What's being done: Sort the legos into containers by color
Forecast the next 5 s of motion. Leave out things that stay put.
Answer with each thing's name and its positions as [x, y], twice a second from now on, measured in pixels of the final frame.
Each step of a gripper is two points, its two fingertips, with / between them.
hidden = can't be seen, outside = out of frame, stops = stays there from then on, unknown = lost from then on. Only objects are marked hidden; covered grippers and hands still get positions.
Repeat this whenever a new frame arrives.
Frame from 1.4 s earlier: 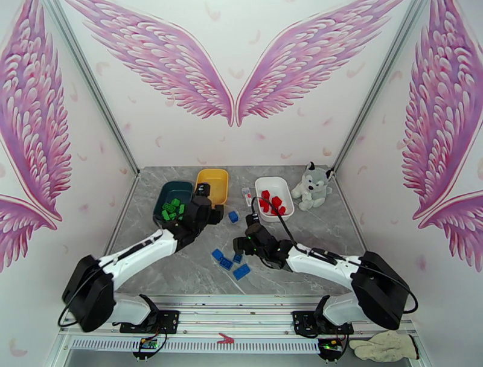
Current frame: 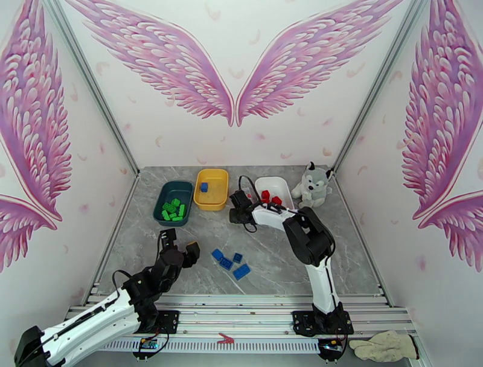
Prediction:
left gripper: [170, 245]/[193, 246] [171, 244]/[195, 244] [172, 242]/[197, 243] [174, 241]/[198, 241] [192, 252]/[212, 258] [211, 258]/[228, 267] [232, 253]/[244, 264] [233, 254]/[243, 262] [230, 241]/[238, 247] [212, 206]/[222, 209] [199, 189]/[217, 191]
right gripper: [232, 219]/[242, 211] [226, 211]/[238, 204] [220, 203]/[234, 198] [214, 196]/[229, 191] [238, 220]/[257, 216] [252, 248]/[272, 242] [270, 254]/[293, 252] [276, 258]/[299, 255] [274, 258]/[297, 255] [261, 258]/[283, 253] [243, 261]/[261, 253]

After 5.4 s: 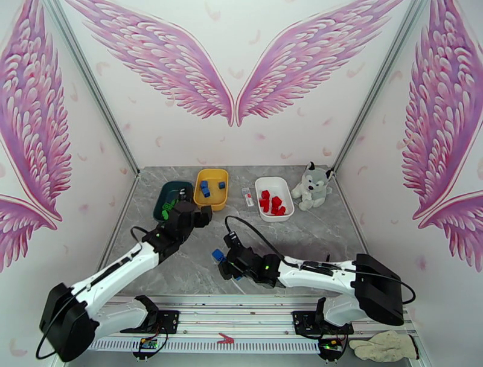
left gripper: [183, 210]/[208, 211] [173, 237]/[197, 239] [170, 244]/[195, 246] [171, 246]/[196, 247] [174, 246]/[199, 248] [176, 225]/[200, 226] [176, 219]/[200, 220] [180, 230]/[204, 233] [194, 244]/[214, 250] [207, 257]/[224, 267] [212, 253]/[227, 263]
right gripper: [224, 270]/[239, 258] [218, 275]/[230, 259] [216, 272]/[228, 258] [221, 268]/[228, 259] [224, 264]/[230, 257] [225, 229]/[233, 224] [220, 199]/[232, 196] [220, 201]/[236, 196] [235, 226]/[253, 221] [250, 252]/[269, 246] [256, 254]/[277, 250]

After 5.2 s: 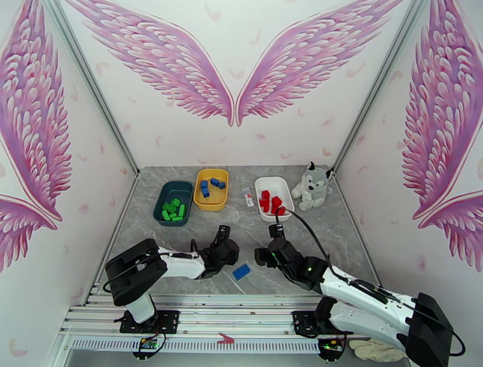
long blue lego brick: [241, 272] [241, 272] [241, 272] [241, 272] [241, 272] [241, 272] [241, 272] [241, 272] [241, 272] [228, 246] [215, 221]
left gripper: [214, 251]/[229, 262] [216, 252]/[224, 260] [217, 254]/[226, 261] [208, 231]/[216, 235] [205, 213]/[217, 218] [213, 212]/[229, 218] [223, 252]/[240, 265] [224, 260]/[244, 278] [225, 264]/[244, 282] [216, 242]/[231, 255] [207, 221]/[219, 227]
right gripper: [258, 255]/[280, 251] [260, 255]/[282, 251] [258, 256]/[280, 252] [245, 261]/[264, 254] [241, 264]/[259, 255] [245, 263]/[264, 255] [253, 257]/[274, 253] stops

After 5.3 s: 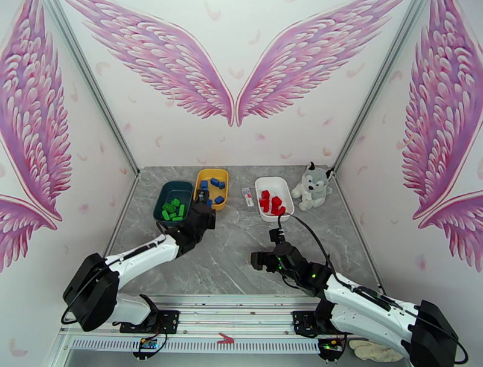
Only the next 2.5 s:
left gripper: [202, 208]/[211, 211] [177, 203]/[200, 203] [153, 198]/[188, 195] [141, 206]/[175, 201] [136, 225]/[165, 219] [140, 218]/[169, 214]
right gripper: [255, 260]/[277, 255] [265, 247]/[288, 247] [275, 234]/[299, 239] [286, 205]/[318, 211] [289, 215]/[319, 218] [290, 212]/[318, 214]

